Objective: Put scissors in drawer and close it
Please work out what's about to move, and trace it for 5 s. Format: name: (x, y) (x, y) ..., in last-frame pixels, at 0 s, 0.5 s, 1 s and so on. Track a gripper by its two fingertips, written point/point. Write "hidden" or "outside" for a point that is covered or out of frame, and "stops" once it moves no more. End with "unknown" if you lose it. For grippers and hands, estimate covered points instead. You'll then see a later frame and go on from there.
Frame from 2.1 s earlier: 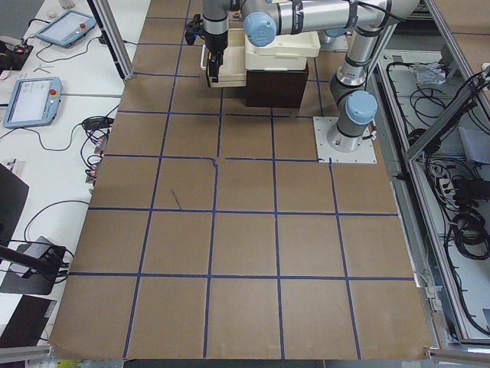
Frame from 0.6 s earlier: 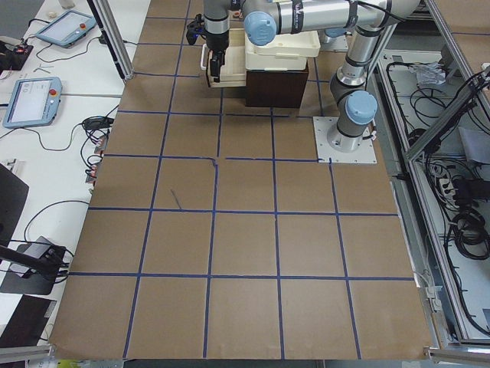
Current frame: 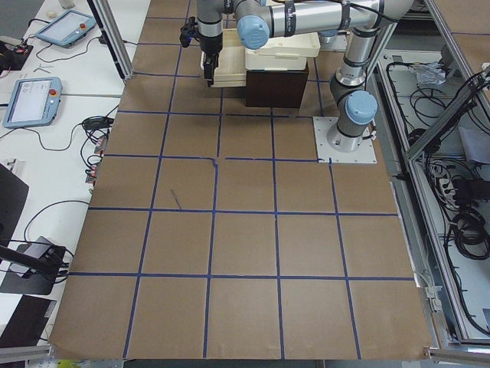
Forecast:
robot's left gripper: (211, 85)/(215, 68) (205, 87)/(209, 70) (202, 82)/(207, 65) (208, 77)/(213, 60) (215, 75)/(220, 59) stops
robot's right gripper: outside outside outside outside (248, 2)/(234, 1) (248, 4)/(233, 3) (248, 7)/(234, 7) (247, 8)/(234, 9) (246, 10)/(236, 11) (243, 10)/(238, 10) outside

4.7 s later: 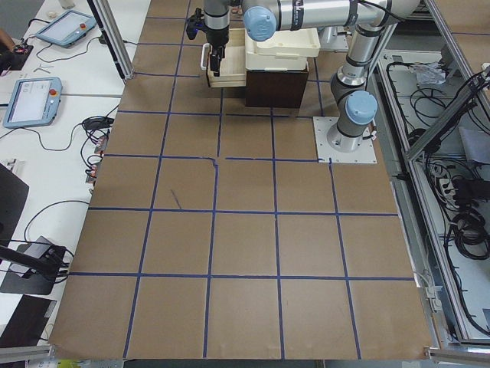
robot's right gripper: (242, 7)/(236, 7) outside outside outside (228, 24)/(221, 23) (227, 38)/(220, 38) (225, 49)/(217, 48) (227, 54)/(220, 53) (230, 57)/(223, 56) stops

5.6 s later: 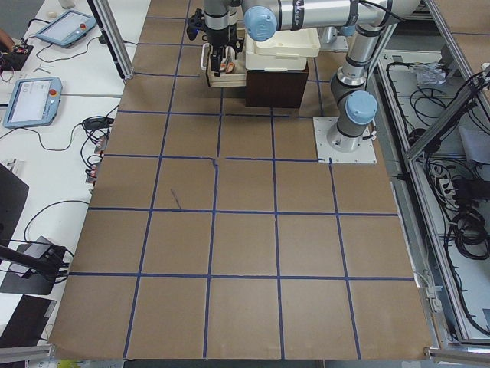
orange-handled scissors: (227, 64) (227, 64) (227, 64) (227, 64) (227, 64) (228, 64) (230, 64) (232, 64) (234, 64) stops
wooden drawer with white handle: (227, 60) (227, 60) (227, 60) (227, 60) (227, 60) (228, 60) (230, 60) (233, 60) (235, 60) stops
robot's left gripper: (218, 76)/(222, 59) (216, 77)/(221, 60) (204, 80)/(209, 63) (184, 85)/(188, 67) (186, 88)/(186, 70) (196, 88)/(195, 71) (206, 86)/(204, 69) (212, 83)/(209, 67) (218, 80)/(216, 64) (225, 80)/(222, 63) (222, 77)/(219, 60)
robot's right gripper: (235, 59)/(223, 58) (230, 34)/(212, 31) outside outside outside outside outside outside outside outside outside

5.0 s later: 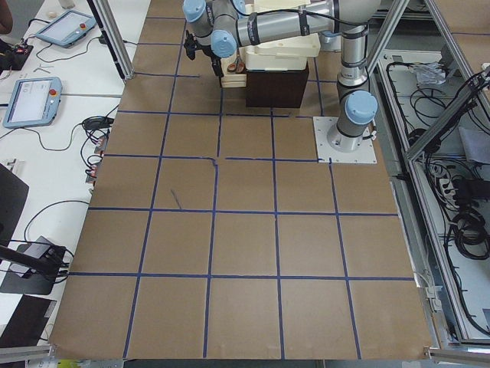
wooden drawer with white handle: (239, 60) (240, 60) (241, 60) (242, 61) (244, 60) (248, 60) (252, 60) (257, 60) (259, 60) stops
robot's left gripper: (221, 76)/(219, 60) (214, 80)/(212, 63) (216, 83)/(214, 67) (222, 86)/(220, 70) (225, 84)/(223, 68) (229, 81)/(227, 65) (233, 79)/(231, 63) (239, 78)/(236, 62) (242, 78)/(239, 62) (245, 78)/(242, 62) (240, 76)/(237, 61)

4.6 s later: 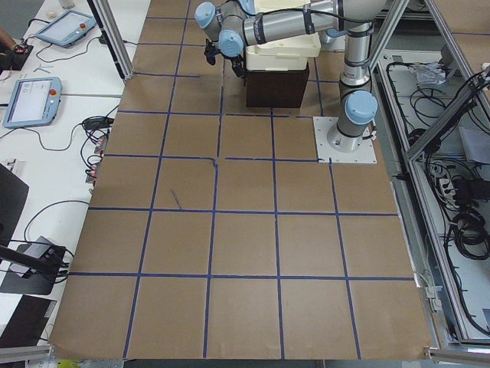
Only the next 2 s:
robot's left gripper: (245, 77)/(242, 62) (235, 76)/(233, 60) (213, 72)/(212, 57) (211, 68)/(208, 53) (217, 69)/(214, 53)

